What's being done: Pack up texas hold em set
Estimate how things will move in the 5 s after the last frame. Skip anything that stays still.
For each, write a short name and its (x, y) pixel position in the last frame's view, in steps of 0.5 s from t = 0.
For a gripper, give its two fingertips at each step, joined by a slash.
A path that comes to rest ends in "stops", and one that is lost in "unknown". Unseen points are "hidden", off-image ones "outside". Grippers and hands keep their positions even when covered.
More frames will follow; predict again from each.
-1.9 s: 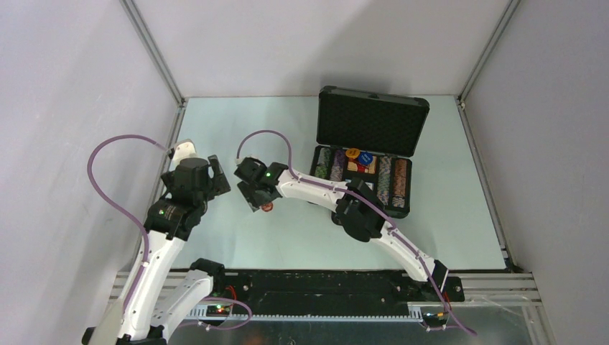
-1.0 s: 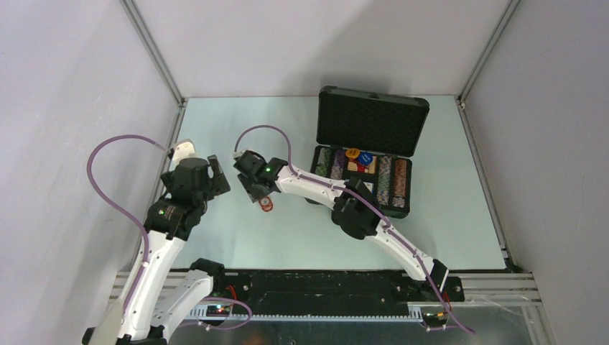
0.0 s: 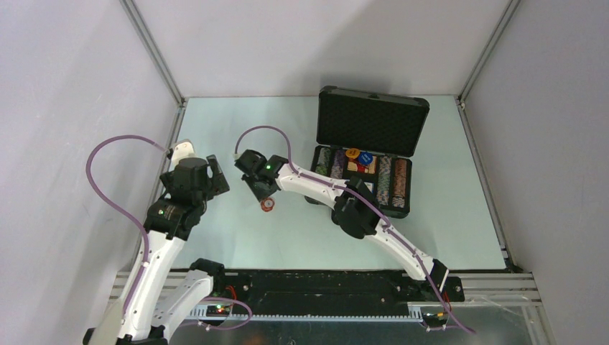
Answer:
robot's right gripper: (261, 199)/(265, 196) (263, 198)/(265, 197) (260, 193)/(267, 189) (280, 179)/(285, 177) (288, 196)/(290, 194) (283, 202)/(284, 201) (277, 203)/(278, 203) (275, 203)/(276, 202) (287, 191)/(287, 191) (275, 186)/(276, 185) (264, 195)/(264, 195)

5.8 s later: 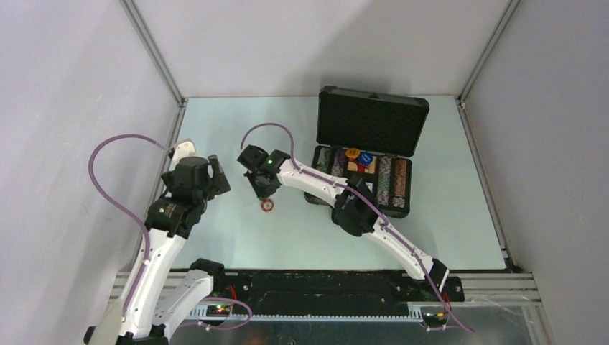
robot's right gripper: (264, 198)/(264, 198) (265, 198)/(265, 198) (265, 196)/(267, 194) (291, 180)/(291, 179) (290, 210)/(290, 210) (278, 217)/(278, 217) (275, 216)/(275, 216) (275, 213)/(275, 213) (273, 212)/(273, 212) (275, 215)/(280, 213) (266, 218)/(286, 207)

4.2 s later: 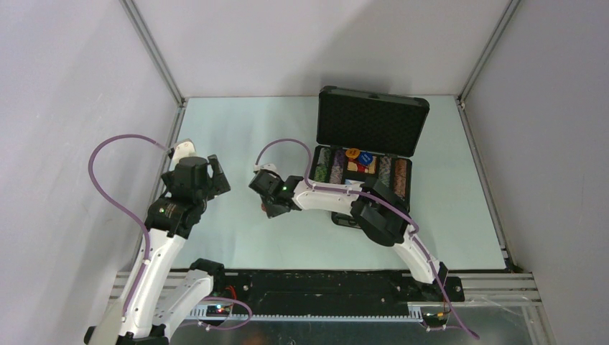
robot's right gripper: (273, 212)/(273, 212) (270, 220)/(289, 210) (263, 215)/(282, 204) (263, 211)/(279, 202) (261, 212)/(277, 202) (264, 211)/(275, 203) (264, 210)/(273, 204) (264, 209)/(273, 203) (264, 208)/(273, 202) (268, 207)/(277, 202) (273, 204)/(282, 198)

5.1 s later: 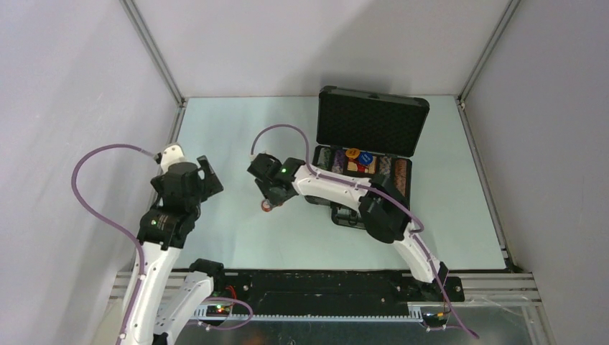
robot's left gripper: (182, 190)/(211, 177) (217, 179)/(240, 166) (276, 180)/(290, 166) (315, 182)/(321, 169) (328, 192)/(331, 180) (331, 195)/(333, 185) (333, 201)/(335, 192) (333, 202)/(334, 194) stops
robot's right gripper: (275, 203)/(285, 197) (301, 191)/(311, 185) (341, 191)/(352, 184) (353, 206)/(363, 198) (346, 207)/(355, 197) (343, 204)/(350, 193) (337, 198)/(345, 187) (335, 201)/(342, 190) (333, 204)/(340, 192) stops

